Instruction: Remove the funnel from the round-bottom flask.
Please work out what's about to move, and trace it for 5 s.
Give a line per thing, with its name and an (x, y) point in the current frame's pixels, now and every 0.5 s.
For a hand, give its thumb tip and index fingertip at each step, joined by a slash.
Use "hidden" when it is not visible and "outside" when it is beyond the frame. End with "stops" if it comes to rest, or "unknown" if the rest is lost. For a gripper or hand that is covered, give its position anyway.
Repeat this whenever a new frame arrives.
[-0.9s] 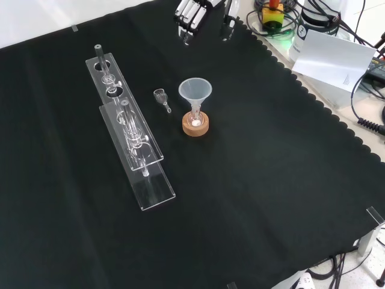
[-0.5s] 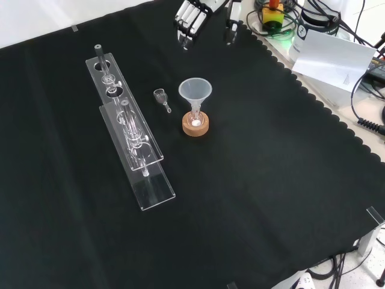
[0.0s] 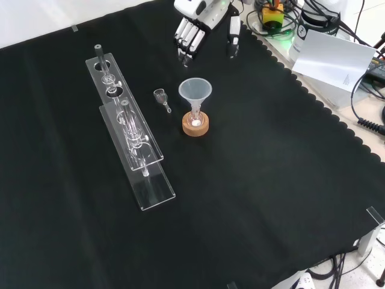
translucent plastic funnel: (196, 95) (196, 95) (196, 95) (196, 95) (196, 95) (196, 95) (196, 95) (195, 95) (195, 93) (196, 88) (195, 79)
white five-fingered robot hand: (232, 57)/(186, 66) (231, 69)/(183, 79) (226, 75)/(179, 85) (223, 77)/(174, 86) (221, 83)/(174, 93) (219, 88)/(173, 99) (217, 90)/(170, 101) (217, 90)/(171, 103) (217, 89)/(172, 103) (217, 86)/(174, 98) (216, 78)/(173, 87)

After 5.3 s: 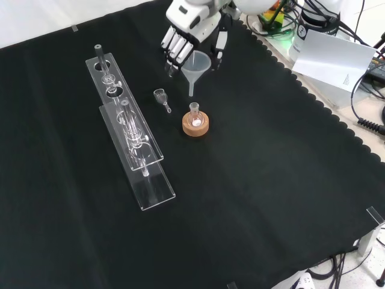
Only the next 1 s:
translucent plastic funnel: (194, 68) (189, 46) (183, 33)
white five-fingered robot hand: (215, 69)/(171, 76) (211, 49)/(164, 51) (205, 36)/(158, 34)

